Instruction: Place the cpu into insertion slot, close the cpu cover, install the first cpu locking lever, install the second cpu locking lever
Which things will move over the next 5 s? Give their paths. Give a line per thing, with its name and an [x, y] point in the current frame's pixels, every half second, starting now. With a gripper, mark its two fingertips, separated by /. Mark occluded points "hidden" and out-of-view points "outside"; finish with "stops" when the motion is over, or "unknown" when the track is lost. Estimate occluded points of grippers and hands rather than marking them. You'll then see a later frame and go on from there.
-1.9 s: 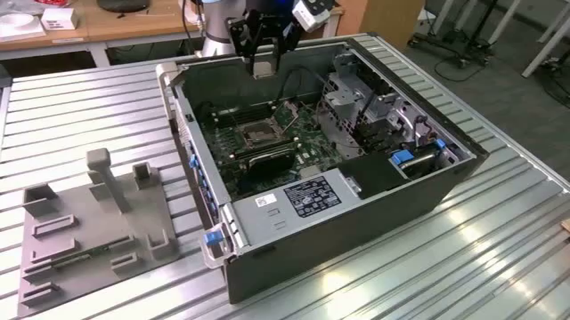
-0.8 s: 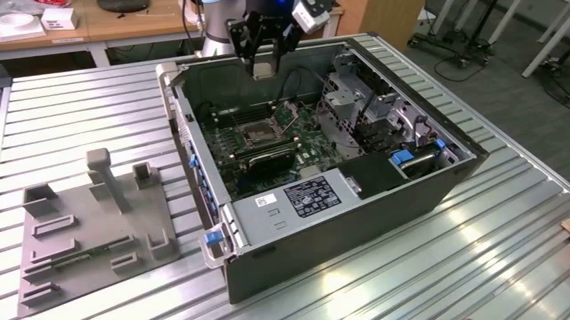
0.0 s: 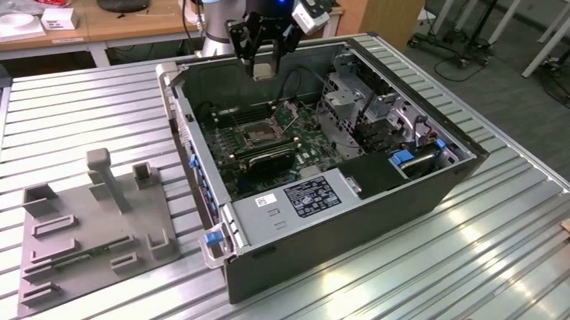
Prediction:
gripper: [273, 74]/[251, 78] [273, 75]/[251, 79] [272, 77]/[251, 81] [272, 79]/[251, 83] [272, 81]/[251, 85] [272, 82]/[251, 86] stops

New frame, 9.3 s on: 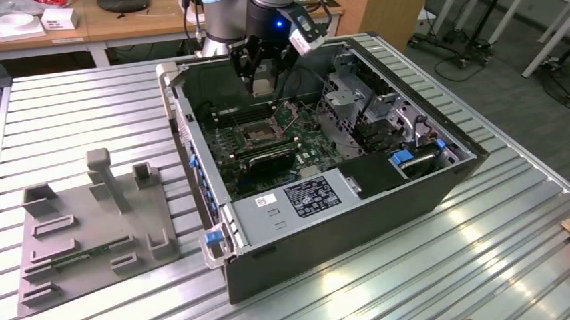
square silver CPU: [262, 87] [262, 89] [262, 91] [262, 93] [262, 95] [262, 96] [263, 98] [263, 100] [263, 103] stops
gripper: [271, 90]/[251, 94] [271, 91]/[251, 95] [271, 93]/[251, 97] [271, 95]/[251, 100] [271, 96]/[251, 100] [272, 97]/[252, 101] [272, 99]/[252, 104] [271, 101]/[252, 106] [271, 103]/[252, 108] stops

